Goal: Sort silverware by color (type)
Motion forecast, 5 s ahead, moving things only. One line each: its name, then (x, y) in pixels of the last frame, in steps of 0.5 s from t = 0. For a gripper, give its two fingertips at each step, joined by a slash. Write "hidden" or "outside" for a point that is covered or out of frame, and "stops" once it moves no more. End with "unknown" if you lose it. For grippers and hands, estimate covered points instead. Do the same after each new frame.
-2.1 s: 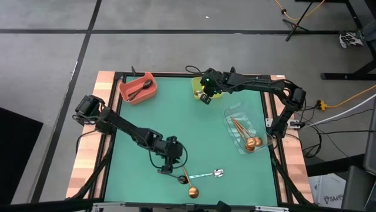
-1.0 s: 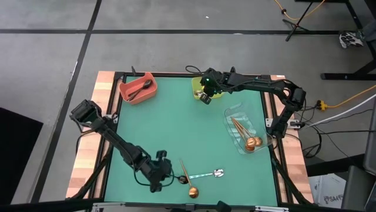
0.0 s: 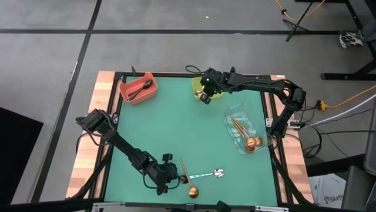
black spoon: (173, 177) (173, 177) (173, 173) (168, 158) (164, 143) (158, 127) (150, 106) (143, 88) (140, 83) (140, 86) (138, 88)
robot's left gripper: (176, 174)/(176, 177) (176, 174)/(175, 177) (175, 175)/(175, 176) (169, 170)/(169, 171) (167, 155)/(167, 156) (159, 128)/(160, 128) (151, 103)/(151, 103) (142, 87)/(143, 87) (141, 81)/(141, 81) (141, 84)/(142, 84) (140, 85)/(140, 86)
robot's right gripper: (205, 90)/(206, 88) (205, 90)/(206, 88) (205, 90)/(206, 88) (205, 90)/(206, 88) (205, 90)/(206, 88) (204, 91)/(206, 89) (199, 103)/(200, 101) (195, 115)/(196, 112) (194, 121)/(194, 118) stops

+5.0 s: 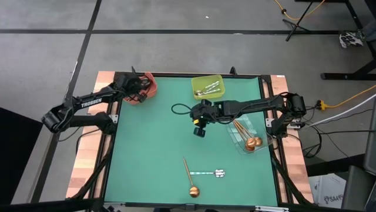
robot's left gripper: (140, 85)/(140, 86) (140, 86)/(140, 86) (141, 88)/(141, 88) (141, 88)/(141, 89) (140, 88)/(141, 89) (140, 87)/(142, 89) (140, 88)/(142, 89) (140, 87)/(142, 89) (140, 84)/(142, 85) (143, 81)/(145, 82) (151, 87)/(152, 89)
robot's right gripper: (193, 121)/(194, 118) (190, 120)/(191, 117) (190, 120)/(191, 117) (190, 120)/(191, 117) (190, 120)/(191, 117) (190, 120)/(191, 117) (189, 122)/(190, 119) (190, 134)/(190, 131) (197, 142)/(197, 139) (199, 149)/(199, 146) (205, 166)/(205, 162)

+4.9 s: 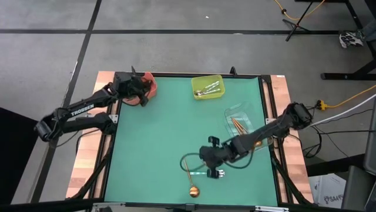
silver spoon with patterned handle: (209, 173) (209, 173) (209, 173) (209, 173) (209, 173) (209, 172) (209, 172) (214, 155) (220, 134) (225, 112) (226, 91)
robot's left gripper: (150, 86)/(151, 88) (154, 92)/(155, 94) (157, 96)/(157, 98) (157, 97)/(158, 99) (157, 97)/(158, 99) (157, 97)/(158, 99) (157, 97)/(158, 99) (157, 97)/(158, 99) (157, 97)/(158, 99) (160, 97)/(161, 100) (162, 99)/(162, 101)
robot's right gripper: (203, 161)/(203, 158) (210, 177)/(210, 173) (210, 177)/(211, 173) (209, 174)/(210, 171) (211, 174)/(211, 171) (211, 172)/(211, 172) (211, 171)/(211, 171) (217, 155)/(217, 155) (221, 136)/(221, 136) (229, 113)/(229, 113) (224, 95)/(224, 95)

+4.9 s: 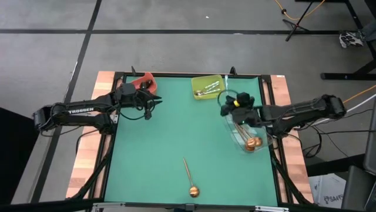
silver spoon with patterned handle: (227, 94) (219, 78) (217, 80) (213, 81) (212, 84) (211, 84) (209, 85) (209, 87) (209, 88) stops
robot's right gripper: (228, 97)/(228, 97) (217, 82)/(217, 82) (216, 81)/(216, 81) (207, 79)/(207, 79) (210, 85)/(210, 85) (211, 86)/(211, 86) (207, 85)/(207, 85) stops

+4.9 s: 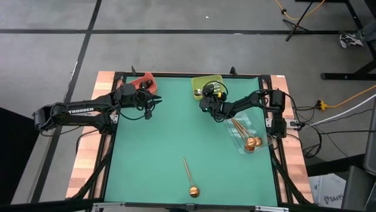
robot's right gripper: (206, 87)/(206, 88) (205, 88)/(206, 89) (204, 88)/(204, 89) (198, 84)/(198, 84) (178, 101)/(178, 102) (175, 136)/(175, 135) (180, 155)/(180, 154) (181, 159)/(181, 158) (188, 158)/(188, 157) (187, 157)/(188, 156) (186, 162)/(188, 159)

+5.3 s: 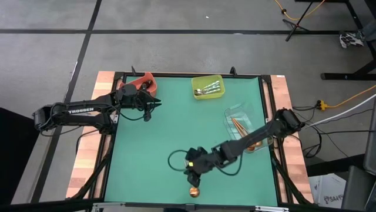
robot's right gripper: (184, 172)/(186, 168) (186, 172)/(188, 168) (186, 173)/(188, 169) (188, 176)/(190, 172) (188, 178)/(190, 173) (189, 177)/(190, 173) (189, 175)/(190, 173) (186, 179)/(187, 178) (187, 182)/(188, 180) stops

